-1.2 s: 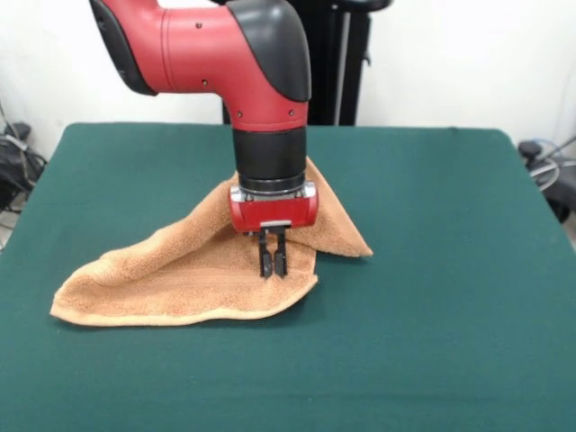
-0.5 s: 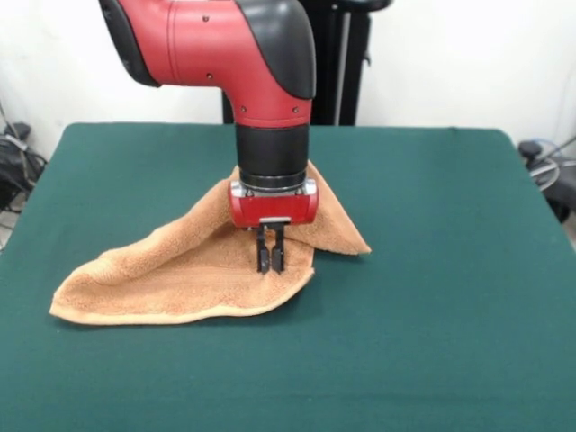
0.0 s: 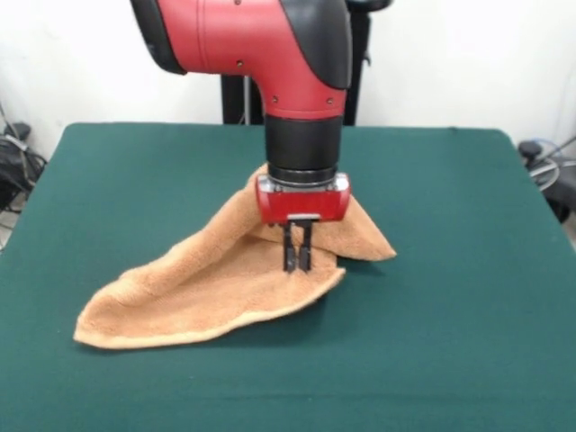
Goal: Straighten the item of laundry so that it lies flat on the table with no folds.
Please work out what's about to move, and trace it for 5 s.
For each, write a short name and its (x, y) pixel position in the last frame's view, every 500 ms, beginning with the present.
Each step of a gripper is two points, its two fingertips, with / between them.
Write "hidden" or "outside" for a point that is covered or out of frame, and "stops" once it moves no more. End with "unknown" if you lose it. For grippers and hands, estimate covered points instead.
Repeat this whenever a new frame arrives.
orange towel: (245, 268) (278, 285) (292, 287) (298, 283) (310, 273) (305, 279) (297, 280) (301, 281) (314, 286) (326, 292) (329, 293)
robot gripper: (290, 272)/(305, 272) (332, 295)/(347, 293) (348, 295)/(364, 293) (352, 281)/(368, 280) (365, 248)/(382, 246) (374, 238)/(392, 237) (360, 237)/(378, 237) (370, 252)/(388, 252) (394, 268)/(413, 269) (416, 274)/(434, 274) (421, 274)/(439, 275)

